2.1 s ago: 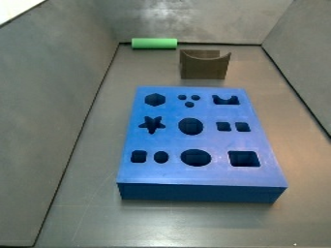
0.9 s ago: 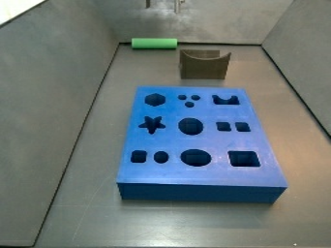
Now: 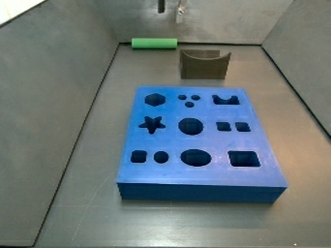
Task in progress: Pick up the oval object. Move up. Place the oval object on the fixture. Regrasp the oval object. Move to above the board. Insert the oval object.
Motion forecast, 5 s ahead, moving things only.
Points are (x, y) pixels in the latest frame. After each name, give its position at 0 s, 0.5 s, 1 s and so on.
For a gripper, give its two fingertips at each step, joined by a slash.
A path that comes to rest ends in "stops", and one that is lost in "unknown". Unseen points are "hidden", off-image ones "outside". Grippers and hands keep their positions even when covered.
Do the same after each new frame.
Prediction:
green oval peg: (154, 43) (154, 43) (154, 43) (154, 43) (154, 45) (153, 46) (152, 48) (153, 48) (152, 43) (153, 32) (153, 17)
gripper: (180, 23)/(164, 15) (178, 28)/(169, 18) (173, 39)/(169, 28) (170, 51)/(168, 39) (170, 58)/(168, 46) (168, 58)/(167, 47) (168, 55)/(168, 50) (169, 54)/(168, 50) (169, 54)/(168, 49) (170, 39)/(169, 35) (171, 27)/(171, 23)

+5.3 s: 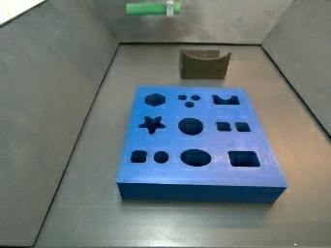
green oval peg: (154, 8) (162, 6) (170, 3) (182, 2) (199, 2) (207, 1) (207, 2) (206, 3) (208, 26) (207, 50) (206, 53)
gripper: (171, 15)/(171, 12) outside outside (210, 1)/(198, 0) (222, 1)/(207, 1) (217, 2)/(202, 4) (215, 3)/(200, 4) (213, 15)/(199, 15) (211, 41)/(197, 41) (210, 62)/(198, 62) (221, 52)/(192, 52)

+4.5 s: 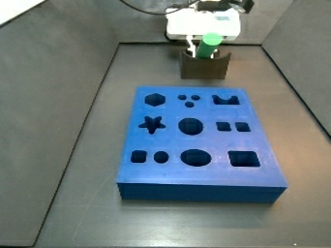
gripper: (210, 62)/(198, 62) (221, 52)/(192, 52) (226, 30)/(194, 30) (218, 25)/(186, 25) (201, 23)/(169, 24) (183, 36)/(151, 35) (178, 55)/(148, 47) (175, 59)/(151, 44) (172, 61)/(157, 38) (169, 60)/(162, 30) (164, 60)/(165, 26)

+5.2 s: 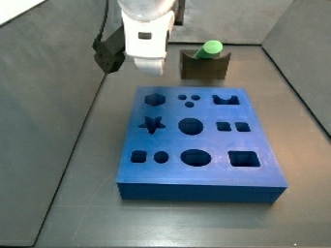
green oval peg: (206, 55) (206, 55) (206, 55) (206, 55) hidden hidden hidden (211, 23) (195, 14) (178, 5) (155, 2)
gripper: (162, 60)/(165, 26) (161, 60)/(164, 26) (168, 59)/(168, 25) (183, 60)/(183, 25) (194, 60)/(195, 26) (204, 60)/(205, 26) (209, 49)/(209, 33) (217, 24)/(217, 6) outside outside outside

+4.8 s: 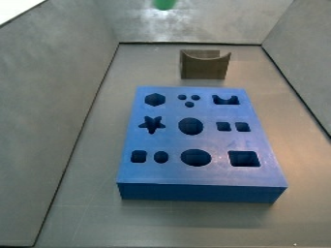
green oval peg: (165, 2) (146, 4) (148, 6) (160, 11) (173, 19) (186, 27) (204, 42) (213, 54) (208, 62) (204, 68) (217, 74)
gripper: outside outside outside outside outside outside outside outside (228, 22)/(200, 13) (213, 42)/(200, 30) (221, 52)/(218, 39)

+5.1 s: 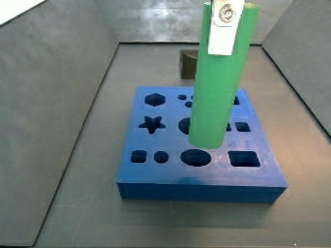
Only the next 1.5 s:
green oval peg: (220, 76) (211, 97) (205, 108) (206, 110)
gripper: (222, 53)/(219, 40) (213, 80)/(211, 66) (207, 93)/(206, 78) (211, 99)/(210, 84)

